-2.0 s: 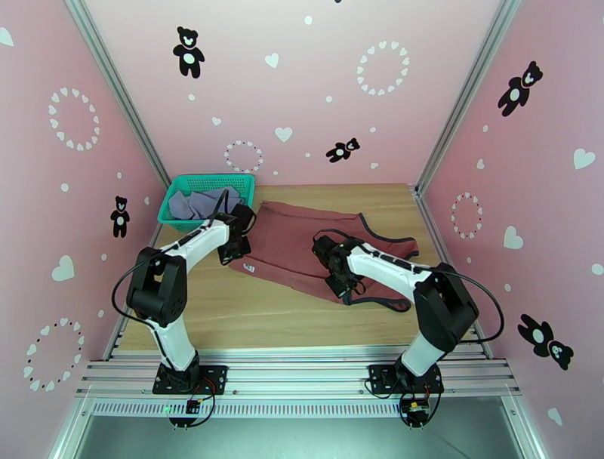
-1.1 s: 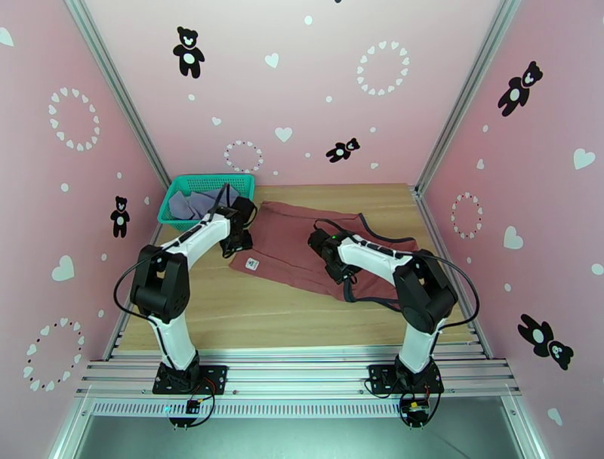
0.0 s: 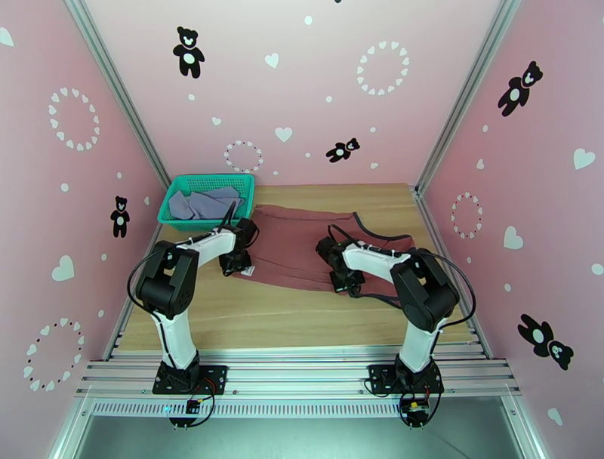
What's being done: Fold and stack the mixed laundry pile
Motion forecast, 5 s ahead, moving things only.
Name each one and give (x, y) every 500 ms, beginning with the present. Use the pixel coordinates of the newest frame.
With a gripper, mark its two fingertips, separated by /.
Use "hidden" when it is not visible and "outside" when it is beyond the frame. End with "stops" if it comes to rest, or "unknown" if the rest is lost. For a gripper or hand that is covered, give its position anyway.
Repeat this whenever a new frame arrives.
red tank top: (316, 252) (312, 260) (312, 262) (312, 262) (313, 262) (327, 259) stops
left gripper: (238, 270)/(241, 269) (235, 289)/(238, 288) (231, 280)/(243, 277) (245, 253)/(258, 251) (245, 277)/(255, 275) (260, 279)/(269, 277) (264, 270)/(274, 268) (260, 224)/(272, 219) (260, 234)/(274, 224) stops
right gripper: (343, 289)/(346, 290) (349, 292)/(352, 293) (346, 278)/(358, 278) (348, 254)/(360, 254) (359, 263)/(369, 264) (375, 259)/(385, 260) (374, 252)/(385, 253) (364, 227)/(375, 232) (356, 229)/(365, 234) (352, 233)/(361, 237) (350, 235)/(360, 240)

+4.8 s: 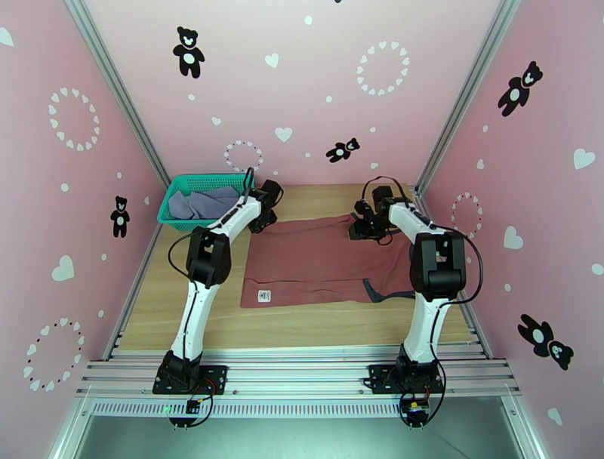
left gripper: (258, 232)/(272, 223) (257, 231)/(269, 225) (261, 229)/(268, 227) (263, 229)/(266, 228) (263, 229)/(266, 229) (263, 229)/(266, 229) (263, 227)/(266, 226) (262, 223)/(265, 222) (258, 223)/(261, 222) (256, 233)/(259, 232) (255, 241)/(258, 240)
right gripper: (350, 233)/(360, 238) (350, 237)/(360, 243) (350, 238)/(360, 244) (349, 217)/(357, 222) (350, 216)/(356, 220) (350, 214)/(354, 216) (352, 213)/(354, 215) (354, 212)/(356, 213) (357, 216)/(359, 218) (357, 231)/(359, 233) (355, 235)/(359, 238)

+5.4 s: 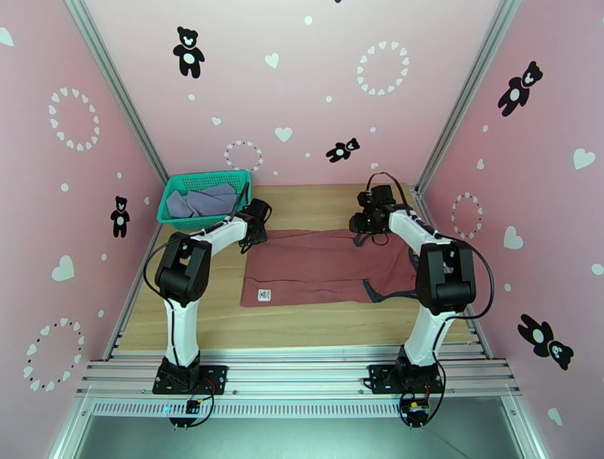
left gripper: (255, 242)/(258, 241) (255, 242)/(258, 241) (253, 246)/(256, 246) (252, 246)/(254, 246) (252, 255)/(254, 254) (249, 263)/(256, 261) (250, 258)/(260, 255) (253, 251)/(264, 248) (247, 252)/(257, 249) (252, 247)/(262, 244) (254, 252)/(263, 248)
right gripper: (351, 227)/(360, 232) (350, 247)/(359, 251) (354, 254)/(357, 256) (354, 254)/(357, 256) (355, 254)/(359, 257) (356, 248)/(364, 252) (355, 244)/(365, 248) (356, 241)/(366, 245) (374, 243)/(384, 247) (382, 272)/(392, 275) (379, 257)/(389, 260)

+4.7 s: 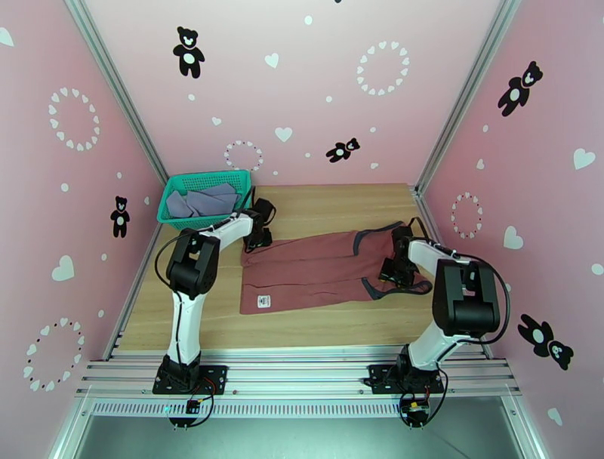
red tank top: (330, 269) (324, 253) (317, 251) (312, 249) (312, 249) (312, 250) (311, 251) (311, 251) (311, 251) (311, 253) (312, 256)
left gripper: (256, 248)/(265, 246) (253, 254)/(261, 250) (250, 266)/(259, 263) (246, 274)/(256, 270) (241, 275)/(252, 270) (237, 276)/(248, 271) (236, 278)/(245, 273) (238, 276)/(243, 273) (240, 275)/(243, 273) (239, 276)/(242, 275) (242, 271)/(244, 269)
right gripper: (383, 278)/(394, 281) (377, 243)/(386, 246) (364, 228)/(373, 230) (350, 227)/(359, 230) (335, 247)/(343, 252) (317, 270)/(325, 277) (287, 304)/(296, 311) (272, 324)/(282, 332) (274, 326)/(283, 332) stops

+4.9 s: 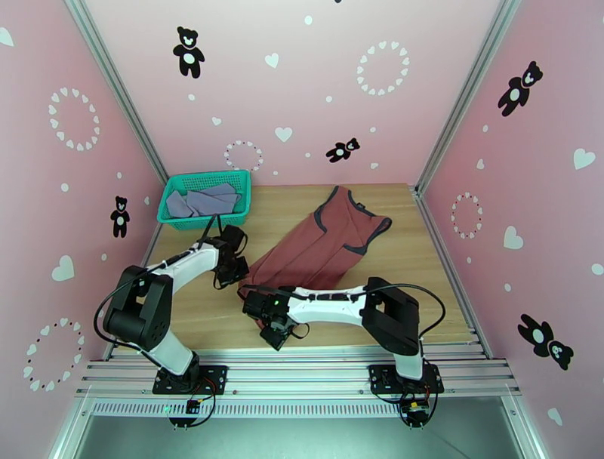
red tank top: (310, 258) (321, 248) (327, 240) (327, 241) (327, 241) (327, 241) (327, 241) (327, 241) (325, 242) (315, 248) (305, 254)
left gripper: (237, 279)/(240, 277) (261, 241)/(263, 240) (286, 225)/(289, 224) (291, 227)/(293, 226) (290, 229)/(298, 227) (288, 226)/(299, 225) (277, 238)/(289, 237) (267, 251)/(279, 249) (266, 255)/(276, 253) (258, 264)/(266, 263) (250, 274)/(256, 272)
right gripper: (273, 336)/(276, 338) (293, 302)/(296, 304) (321, 276)/(324, 278) (325, 272)/(327, 274) (325, 271)/(331, 275) (335, 261)/(343, 265) (324, 274)/(333, 279) (309, 291)/(319, 297) (304, 300)/(313, 305) (302, 310)/(309, 314) (299, 319)/(305, 322)

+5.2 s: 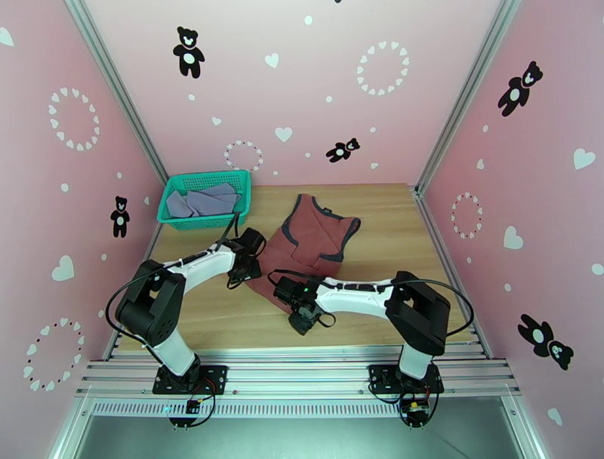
left gripper: (247, 278)/(252, 276) (246, 267)/(257, 265) (250, 266)/(262, 265) (252, 267)/(264, 266) (251, 267)/(263, 266) (251, 269)/(261, 267) (257, 259)/(267, 257) (268, 240)/(277, 237) (278, 221)/(287, 217) (284, 213)/(293, 210) (287, 203)/(290, 202)
right gripper: (298, 323)/(303, 326) (312, 289)/(319, 296) (319, 287)/(326, 295) (319, 285)/(325, 292) (320, 280)/(326, 287) (321, 278)/(326, 285) (325, 263)/(330, 269) (333, 238)/(338, 244) (340, 212)/(345, 220) (340, 200)/(345, 207) (341, 196)/(343, 198)

